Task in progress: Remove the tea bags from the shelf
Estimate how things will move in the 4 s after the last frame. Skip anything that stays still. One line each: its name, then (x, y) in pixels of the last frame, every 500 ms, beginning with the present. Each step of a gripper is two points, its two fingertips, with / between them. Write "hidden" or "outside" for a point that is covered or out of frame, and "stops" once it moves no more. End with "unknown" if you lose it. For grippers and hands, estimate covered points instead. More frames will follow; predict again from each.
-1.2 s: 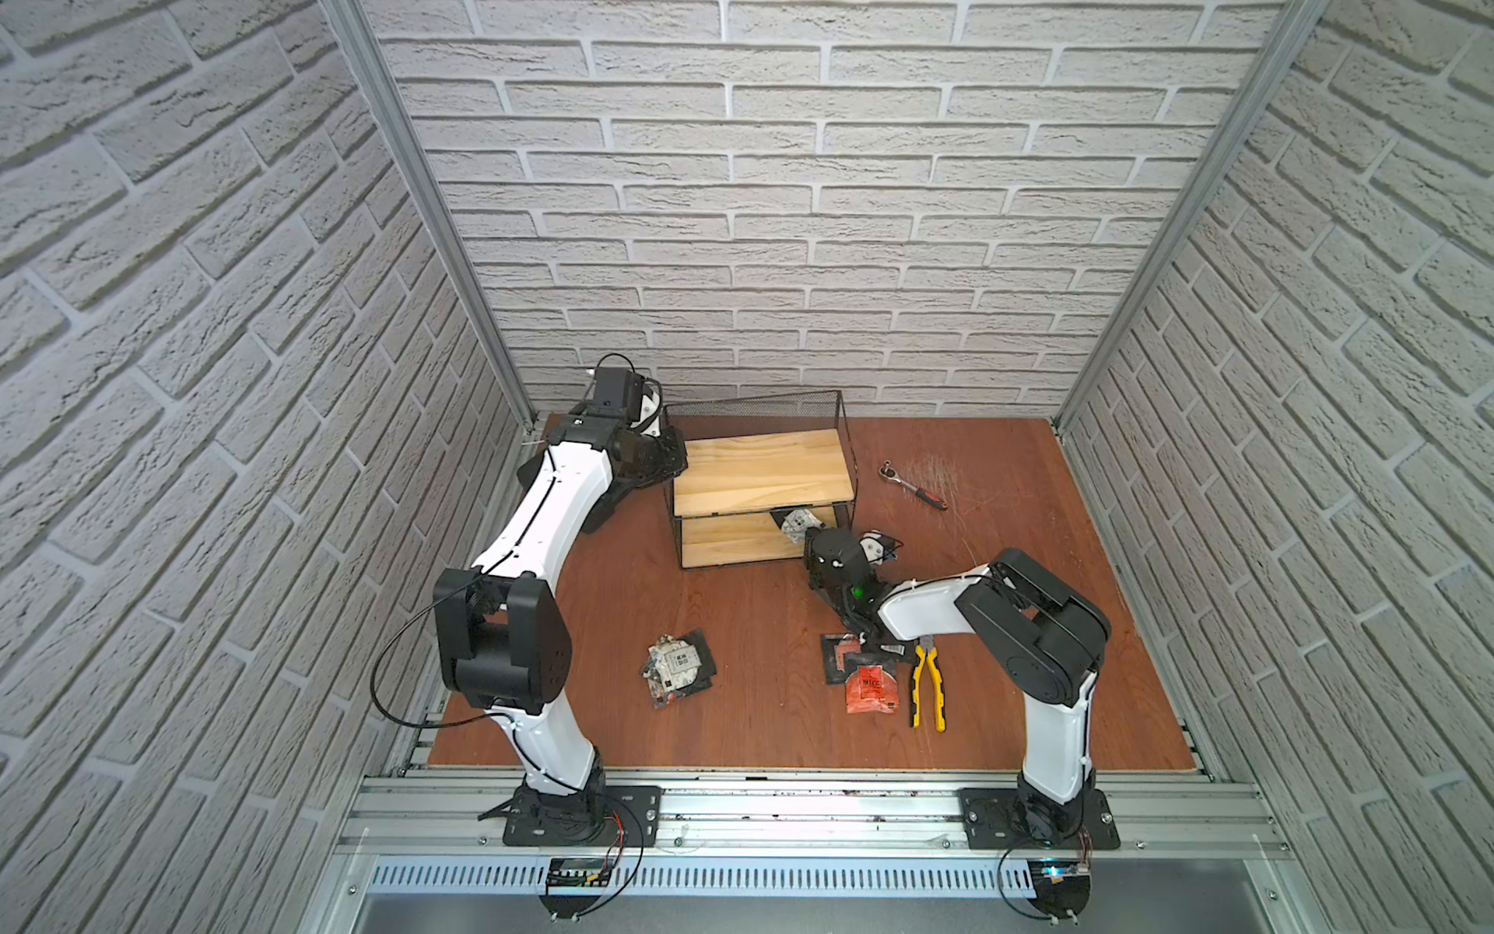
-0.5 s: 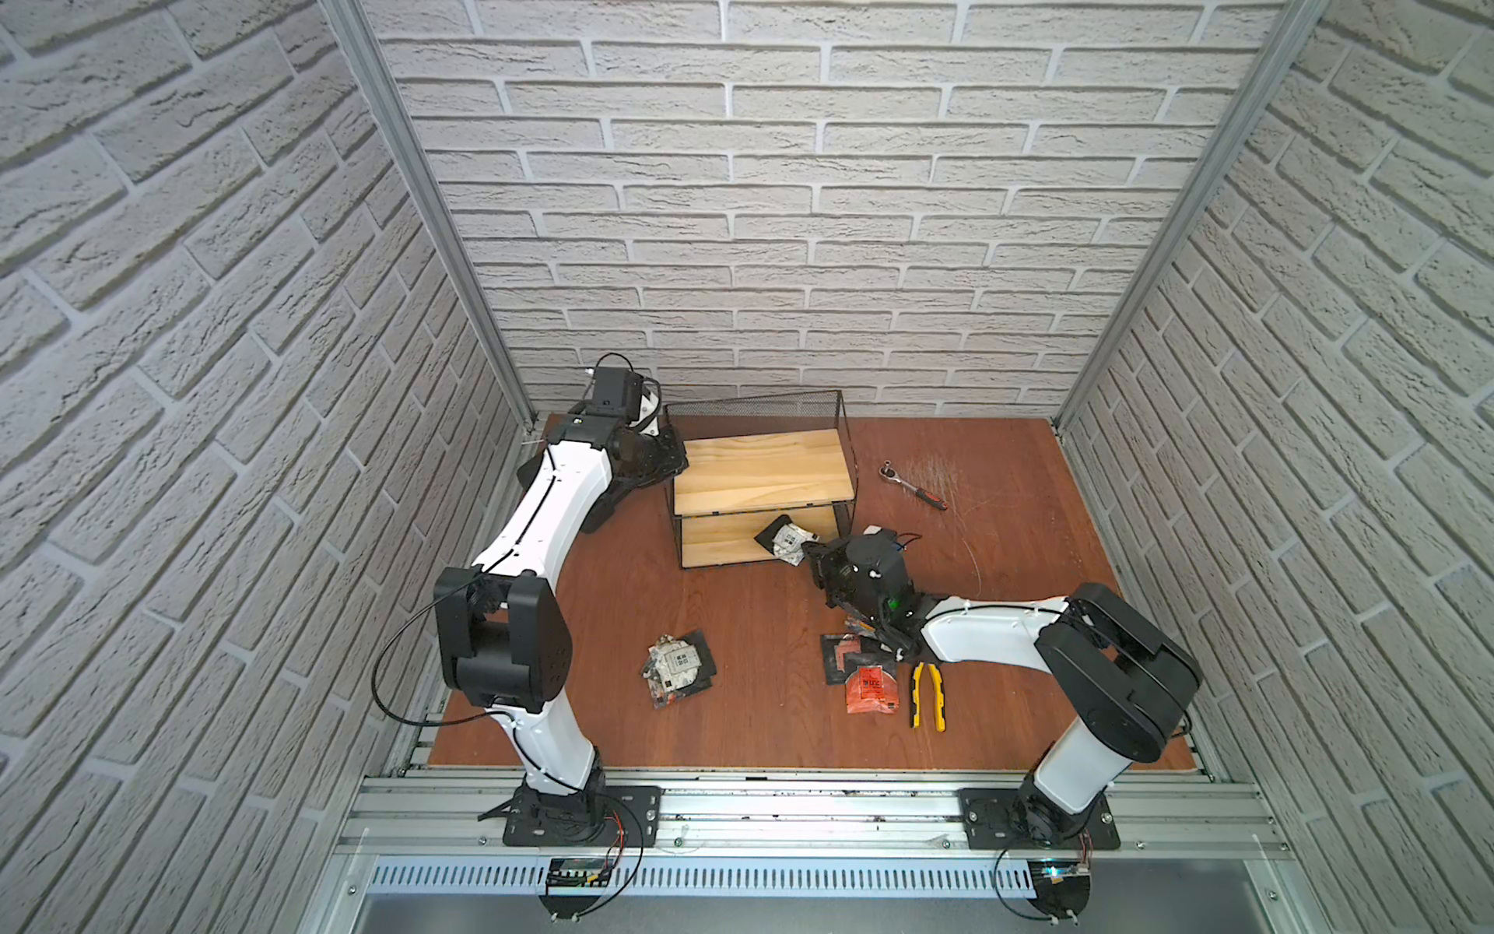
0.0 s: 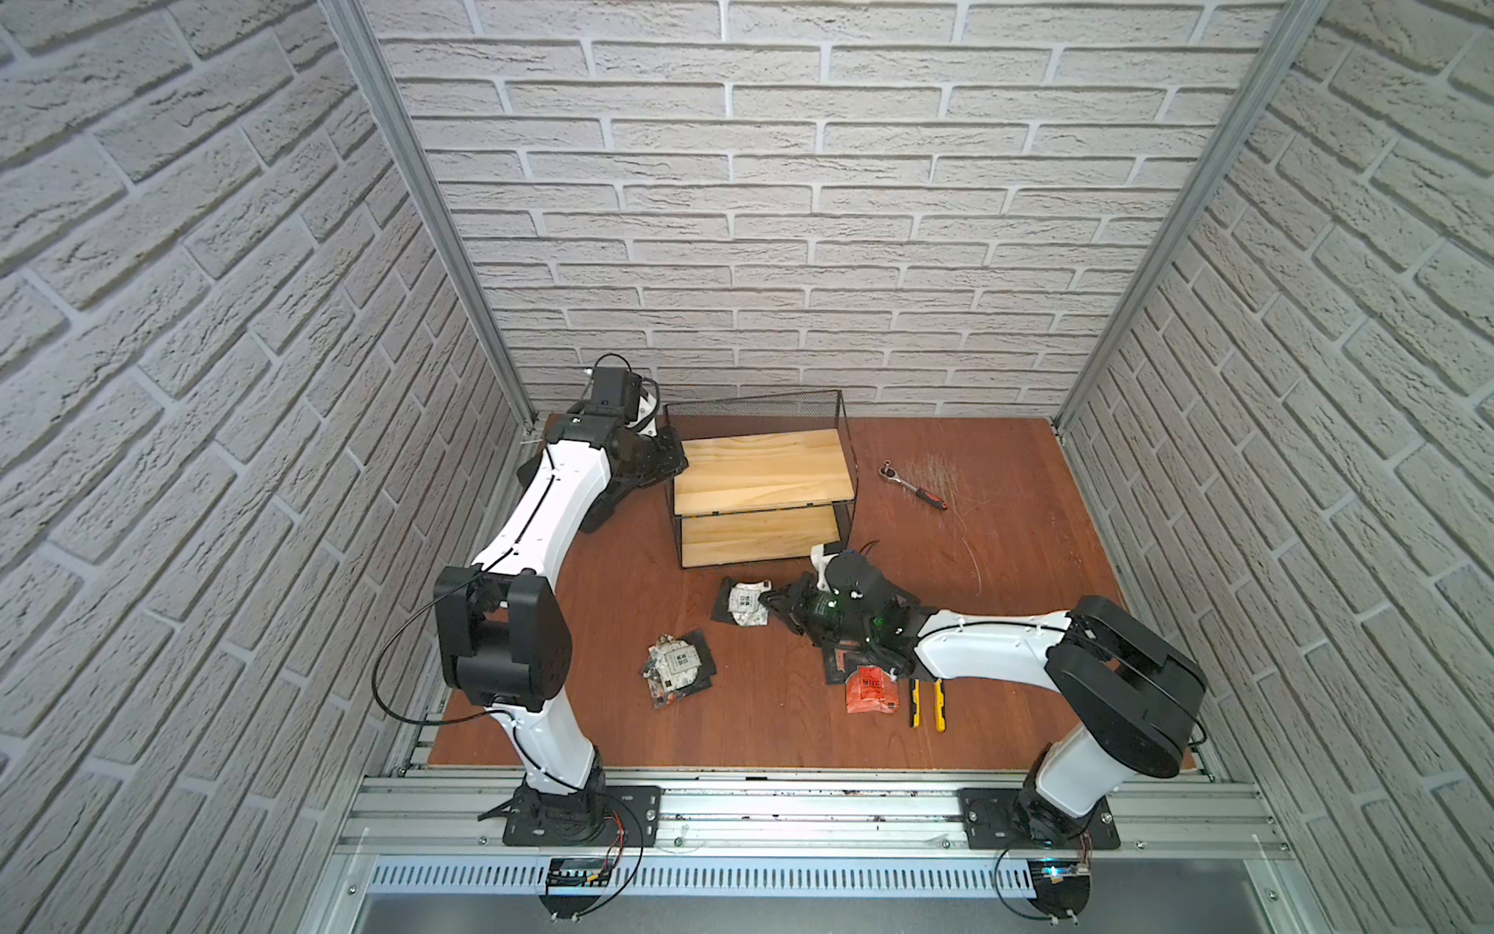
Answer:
black and white tea bag: (745, 602) (717, 649) (717, 665) stops
left gripper: (677, 469)/(679, 446) (677, 469)/(679, 446) (677, 472)/(679, 448) (675, 469)/(677, 448) (656, 474)/(663, 444) (644, 523)/(635, 486) (631, 543)/(623, 509) (617, 563)/(612, 532) (609, 574)/(605, 546)
right gripper: (763, 605)/(766, 595) (738, 642)/(733, 633) (733, 654)/(728, 644) (747, 661)/(740, 647) (782, 644)/(775, 621) (906, 614)/(906, 579) (927, 599)/(928, 567) (949, 584)/(951, 554) (962, 574)/(964, 546)

